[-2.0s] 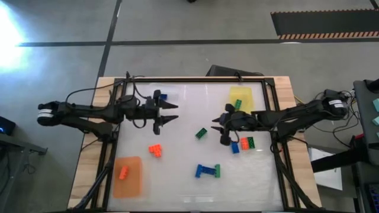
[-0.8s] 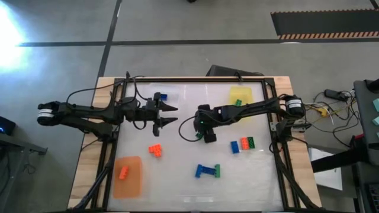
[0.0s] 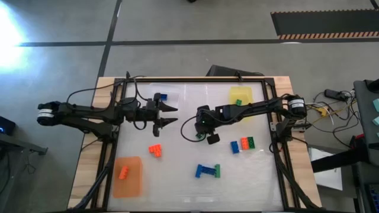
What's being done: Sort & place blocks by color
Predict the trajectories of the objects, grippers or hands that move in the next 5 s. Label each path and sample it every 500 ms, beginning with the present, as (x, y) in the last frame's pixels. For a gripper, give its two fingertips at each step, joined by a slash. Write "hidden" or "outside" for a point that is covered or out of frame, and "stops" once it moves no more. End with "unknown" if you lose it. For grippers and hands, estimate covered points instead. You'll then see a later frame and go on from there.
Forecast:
dark green toy brick: (201, 133) (201, 133) (201, 133) hidden hidden hidden hidden hidden hidden (234, 98) (234, 98)
robot's right gripper: (201, 129)/(200, 127) (206, 134)/(202, 123) (204, 137)/(200, 127) (202, 136)/(200, 130) (202, 127)/(202, 123) (222, 100)/(225, 97) (237, 95)/(241, 93) (233, 95)/(239, 93) (225, 97)/(231, 94) (214, 116)/(219, 111) (226, 141)/(233, 137)

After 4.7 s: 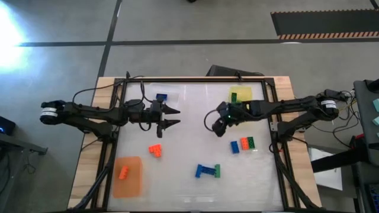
blue toy brick: (235, 147) (235, 147) (236, 147) hidden (205, 134) (198, 134) (194, 132) (193, 130) stops
robot's left gripper: (180, 113)/(181, 120) (180, 112)/(181, 120) (180, 112)/(181, 119) (180, 112)/(181, 119) (181, 112)/(181, 120) (181, 116)/(180, 124) (188, 119)/(187, 127) (193, 125)/(192, 134) (194, 126)/(193, 134) (195, 123)/(194, 134) (195, 125)/(195, 130)
robot's right gripper: (213, 127)/(218, 122) (231, 148)/(237, 144) (232, 151)/(239, 147) (233, 150)/(236, 148) (217, 140)/(219, 136) (194, 138)/(195, 133) (193, 136)/(193, 131) (193, 133)/(193, 128) stops

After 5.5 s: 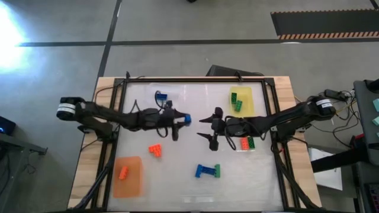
blue toy brick: (188, 120) hidden hidden hidden (169, 96) hidden hidden (170, 96) stops
robot's left gripper: (189, 115)/(191, 120) (168, 94)/(171, 97) (170, 91)/(172, 94) (171, 88)/(175, 94) (176, 88)/(180, 95) (190, 99)/(192, 107) (188, 115)/(189, 125) (182, 113)/(183, 123) stops
robot's right gripper: (198, 132)/(200, 122) (206, 129)/(208, 119) (206, 130)/(208, 121) (206, 130)/(208, 121) (209, 131)/(212, 123) (218, 135)/(223, 129) (231, 143)/(237, 140) (241, 148)/(248, 145) (241, 149)/(248, 146) (233, 147)/(239, 143) (236, 145)/(241, 139)

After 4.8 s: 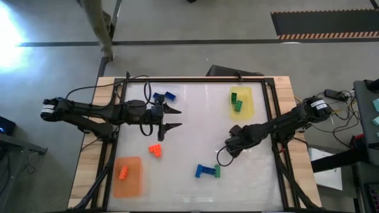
green toy brick: hidden hidden (206, 131) (197, 130) (195, 129) (195, 128) (193, 126) (192, 127) (189, 126) stops
robot's left gripper: (181, 113)/(182, 123) (182, 113)/(182, 123) (195, 123)/(195, 133) (196, 124)/(195, 135) (197, 124)/(197, 135) (199, 126)/(199, 132) (196, 124)/(197, 130) (195, 125)/(196, 130) (182, 121)/(185, 125) (183, 125)/(186, 128) (186, 125)/(189, 129)
robot's right gripper: (237, 146)/(242, 141) (235, 144)/(239, 139) (205, 143)/(206, 134) (197, 143)/(197, 134) (195, 142)/(196, 133) (195, 141)/(196, 132) (196, 139)/(196, 129) (195, 138)/(197, 127) (197, 137)/(199, 124) stops

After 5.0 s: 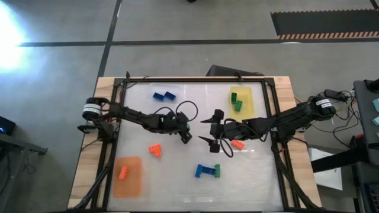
orange toy brick: (237, 144) (237, 144) (237, 144) (240, 145) hidden hidden (205, 131) (203, 132) (201, 131) (201, 129) (201, 128)
robot's left gripper: (186, 125)/(189, 129) (186, 123)/(191, 130) (188, 117)/(191, 125) (188, 112)/(191, 121) (188, 112)/(191, 121) (189, 114)/(192, 123) (191, 117)/(194, 126) (195, 121)/(197, 131) (203, 126)/(202, 137) (198, 128)/(197, 139) (200, 123)/(200, 134)
robot's right gripper: (199, 136)/(201, 123) (199, 136)/(201, 122) (210, 137)/(214, 127) (232, 144)/(237, 136) (236, 148)/(240, 139) (237, 147)/(239, 143) (214, 137)/(215, 133) (200, 135)/(200, 129) (199, 135)/(199, 129) stops

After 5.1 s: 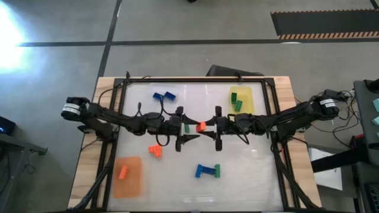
robot's left gripper: (200, 122)/(201, 133) (200, 114)/(202, 125) (202, 117)/(203, 128) (200, 119)/(202, 129) (199, 125)/(200, 135) (204, 120)/(205, 130) (204, 120)/(206, 130) (204, 122)/(205, 128) (203, 123)/(204, 128) (190, 138)/(192, 143) (139, 168)/(142, 172)
robot's right gripper: (198, 132)/(198, 126) (198, 134)/(198, 129) (198, 134)/(198, 128) (198, 133)/(198, 128) (199, 130)/(199, 125) (198, 133)/(198, 128) (199, 133)/(198, 128) (199, 135)/(199, 126) (203, 136)/(203, 125) (212, 129)/(212, 117) (210, 130)/(210, 119)

